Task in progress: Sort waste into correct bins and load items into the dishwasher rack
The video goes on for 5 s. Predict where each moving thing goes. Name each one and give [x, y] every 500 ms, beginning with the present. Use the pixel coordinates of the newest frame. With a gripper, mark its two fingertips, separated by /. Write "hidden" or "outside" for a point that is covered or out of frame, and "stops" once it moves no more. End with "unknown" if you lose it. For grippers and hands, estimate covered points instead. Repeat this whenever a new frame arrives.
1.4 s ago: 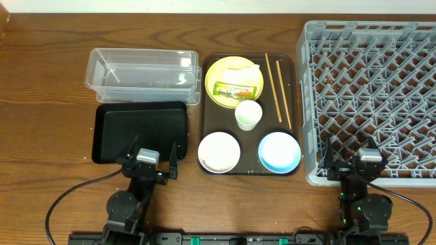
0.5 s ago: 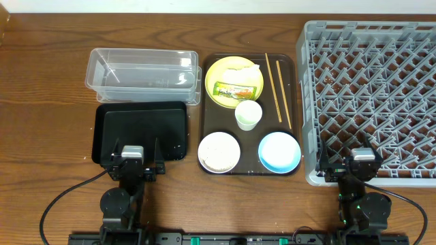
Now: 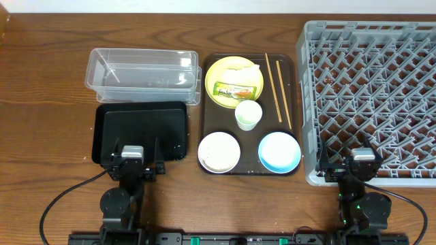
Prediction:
robot's left gripper: [115, 140]/[154, 142] [115, 140]/[154, 142] [115, 140]/[154, 142] [115, 140]/[154, 142] [115, 139]/[154, 142] [112, 138]/[152, 140] [120, 129]/[159, 135] [149, 73]/[184, 87] [210, 61]/[236, 81] [214, 60]/[241, 79] [215, 54]/[242, 69]
robot's right gripper: [324, 140]/[362, 138] [323, 140]/[362, 138] [323, 140]/[362, 138] [323, 140]/[362, 138] [323, 140]/[362, 138] [325, 136]/[366, 133] [328, 131]/[370, 127] [325, 104]/[365, 98] [320, 102]/[358, 95] [317, 105]/[355, 99] [314, 106]/[351, 99]

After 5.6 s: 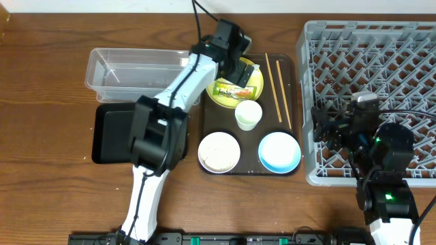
crumpled white napkin: [242, 73] [248, 71] [247, 48] [163, 34] [154, 84] [148, 82] [147, 80] stops
green snack wrapper: [234, 91] [234, 93] [234, 92] [234, 92] [234, 92] [234, 92] [234, 92] [234, 92] [232, 86] [229, 77] [224, 73]
robot's left gripper: [224, 63]/[249, 77] [234, 74]/[239, 77] [233, 53]/[233, 53] [150, 51]/[151, 51] [138, 63]/[153, 61] [180, 62]/[199, 68] [216, 77]/[233, 88] [219, 78]/[238, 93] [224, 86]/[230, 91] [219, 77]/[219, 77] [179, 39]/[180, 39]

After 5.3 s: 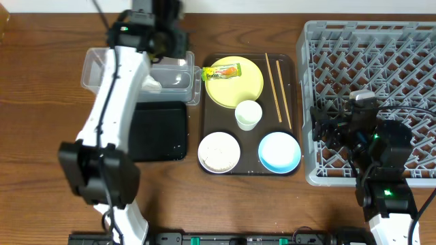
green snack wrapper: [221, 71] [222, 72] [222, 72] [223, 73] [223, 75] [223, 78] [223, 78] [223, 79] [222, 80] [223, 74] [204, 58]
robot's left gripper: [174, 38]/[189, 41] [221, 66]/[235, 82] [220, 66]/[232, 83] [219, 69]/[231, 84] [218, 85]/[229, 97] [219, 67]/[234, 81] [219, 69]/[235, 84] [212, 72]/[230, 87] [217, 80]/[223, 85] [220, 83]/[220, 83] [216, 34]/[217, 34]

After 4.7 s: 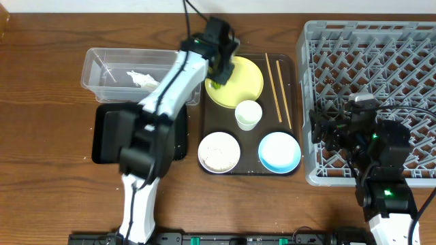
green snack wrapper: [223, 70] [191, 49] [166, 41] [160, 47] [154, 59] [151, 67] [150, 72] [150, 71] hidden hidden hidden
robot's left gripper: [221, 70]/[221, 70] [199, 34]/[200, 34] [151, 36]/[152, 36] [157, 49]/[158, 49] [150, 58]/[151, 58] [138, 58]/[138, 57] [131, 72]/[141, 58] [132, 62]/[153, 51] [165, 70]/[191, 68] [184, 78]/[211, 83] [199, 84]/[225, 92]

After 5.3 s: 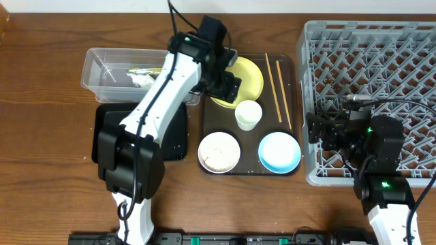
white bowl: [219, 152] [219, 152] [219, 152] [219, 152] [219, 152] [219, 152] [219, 152] [219, 152] [217, 153] [212, 149] [176, 128]
rice and food scraps: [218, 157] [218, 157] [218, 157] [218, 157] [218, 157] [218, 157] [218, 157] [218, 157] [217, 157] [212, 153] [176, 133]
robot's left gripper: [210, 88]/[236, 98] [205, 113]/[228, 117] [205, 104]/[228, 107] [202, 95]/[226, 98] [209, 112]/[233, 116] [211, 141]/[232, 143] [225, 148]/[244, 151] [233, 156]/[242, 157] [239, 157]/[240, 157] [233, 149]/[234, 149] [192, 120]/[193, 120]

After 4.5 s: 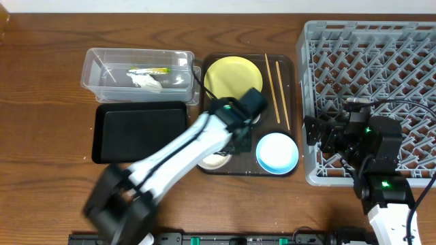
white bowl: [212, 149] [176, 128] [168, 123] [159, 118] [148, 110] [146, 100] [149, 105] [155, 112] [169, 124] [190, 134] [213, 139]
rice and food scraps: [212, 153] [176, 133] [163, 130] [151, 127] [141, 132] [136, 135] stops
robot's left gripper: [233, 149]/[234, 149] [192, 120]/[193, 120] [156, 106]/[157, 106] [155, 108]/[155, 108] [138, 102]/[138, 102] [132, 93]/[132, 93] [133, 95]/[133, 94] [139, 100]/[138, 99] [154, 106]/[154, 106] [200, 133]/[200, 132] [232, 138]/[233, 138]

